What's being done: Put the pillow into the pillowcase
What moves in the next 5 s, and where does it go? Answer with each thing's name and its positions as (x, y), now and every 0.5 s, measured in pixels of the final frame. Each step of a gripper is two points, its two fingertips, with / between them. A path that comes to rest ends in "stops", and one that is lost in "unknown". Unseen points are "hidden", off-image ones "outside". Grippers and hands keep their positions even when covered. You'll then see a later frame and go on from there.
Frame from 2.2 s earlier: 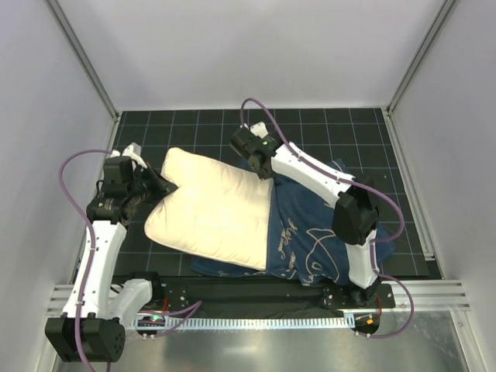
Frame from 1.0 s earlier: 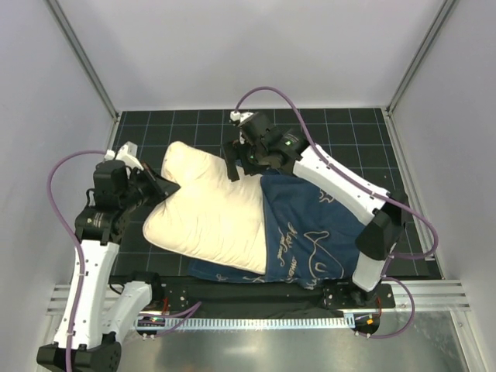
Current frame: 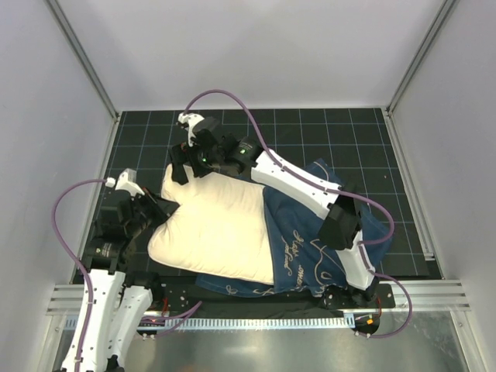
cream pillow: (226, 227) (227, 228) (233, 230) (241, 225) (253, 222) (256, 222) (256, 222) (257, 222) (257, 222) (243, 183) (239, 169)
blue printed pillowcase: (305, 234) (306, 235) (311, 238) (319, 240) (324, 241) (325, 242) (325, 242) (325, 241) (325, 240) (298, 209) (258, 203)
robot's left gripper: (177, 204)/(177, 204) (179, 204)/(180, 204) (172, 213)/(186, 199) (161, 204)/(179, 186) (171, 212)/(185, 192) (210, 232)/(228, 218) (222, 233)/(240, 222) (254, 227)/(261, 223) (251, 222)/(251, 222) (234, 166)/(234, 166) (218, 146)/(218, 146)
robot's right gripper: (173, 178)/(197, 166) (174, 181)/(188, 170) (192, 180)/(192, 180) (225, 162)/(225, 162) (253, 162)/(253, 161) (260, 164)/(260, 164) (261, 165)/(261, 165) (262, 166)/(262, 165) (262, 164)/(262, 164) (264, 120)/(264, 119) (262, 103)/(262, 103)

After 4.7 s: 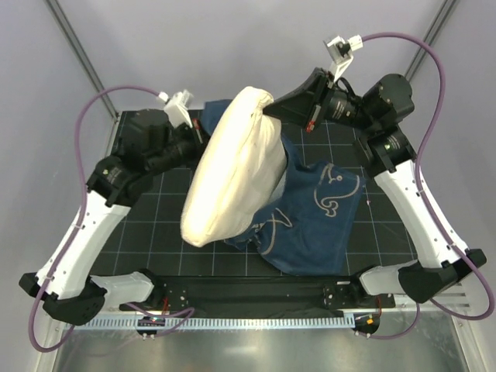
cream pillow: (238, 170) (239, 170) (237, 179) (233, 176) (221, 169) (212, 168) (213, 168) (214, 160) (208, 135) (215, 120) (245, 129)
blue printed pillowcase: (288, 198) (252, 205) (248, 210) (247, 211) (246, 213) (248, 213) (251, 211) (251, 204) (237, 186) (221, 170) (255, 171)
robot's left gripper: (229, 152)/(229, 152) (218, 151)/(218, 151) (216, 168)/(216, 168) (210, 172)/(210, 172) (190, 190)/(190, 190) (193, 185)/(193, 185) (193, 181)/(193, 181) (181, 158)/(181, 158) (167, 139)/(167, 139) (139, 98)/(139, 98) (186, 137)/(186, 137)
robot's right gripper: (265, 109)/(265, 109) (262, 107)/(262, 107) (264, 123)/(264, 122) (245, 134)/(253, 127) (257, 162)/(279, 160) (244, 182)/(267, 182) (252, 180)/(253, 180) (256, 157)/(256, 157) (256, 134)/(256, 134) (278, 100)/(278, 100) (285, 91)/(285, 91)

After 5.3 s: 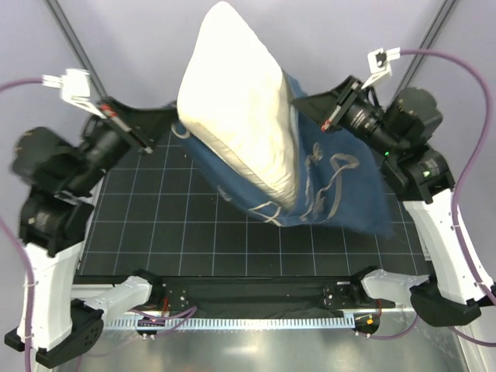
cream pillow: (252, 121) (251, 138) (236, 155) (252, 149) (264, 132) (226, 149) (276, 129) (218, 134) (236, 176) (249, 192) (248, 191)
blue printed pillowcase: (293, 161) (230, 179) (207, 173) (238, 163) (259, 140) (216, 159) (281, 144) (216, 142) (233, 176) (256, 193) (260, 194)
robot's left gripper: (170, 109)/(170, 109) (169, 132)/(169, 132) (128, 101)/(128, 101) (165, 112)/(165, 112) (166, 95)/(166, 95) (144, 90)/(144, 90) (167, 99)/(167, 99) (93, 41)/(93, 41) (308, 164)/(308, 164) (375, 193)/(377, 193) (347, 211)/(370, 218)
robot's right gripper: (292, 101)/(292, 101) (275, 101)/(276, 101) (288, 103)/(289, 104) (299, 75)/(299, 75) (287, 97)/(287, 97) (302, 95)/(302, 95) (305, 70)/(305, 70) (264, 89)/(264, 89) (320, 157)/(333, 170) (390, 155)/(413, 177) (381, 156)/(405, 177)

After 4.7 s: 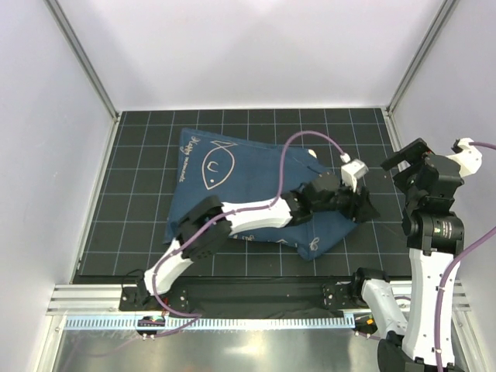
robot's left gripper: (372, 205)/(385, 209) (338, 202)/(362, 210) (308, 205)/(334, 215) (314, 225)/(319, 227) (331, 275)/(331, 275) (337, 278)/(337, 278) (343, 270)/(343, 270) (333, 267)/(333, 267) (341, 254)/(341, 254) (350, 247)/(358, 250) (344, 250)/(367, 262)
robot's right gripper: (392, 155)/(415, 178) (372, 155)/(395, 175) (351, 170)/(369, 189) (344, 180)/(357, 199) (345, 180)/(348, 184) (350, 169)/(354, 176) (349, 167)/(359, 177) (351, 171)/(357, 174) (358, 162)/(358, 162) (367, 140)/(379, 149) (383, 111)/(403, 129)

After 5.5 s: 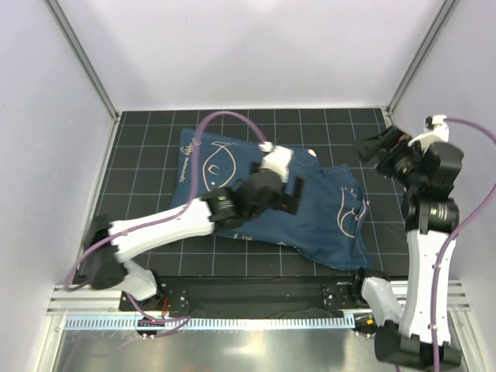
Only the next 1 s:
robot's left gripper: (273, 187)/(303, 191) (191, 207)/(218, 205) (178, 220)/(204, 218)
robot's right gripper: (356, 142)/(378, 153) (342, 185)/(364, 190) (341, 195)/(362, 201)

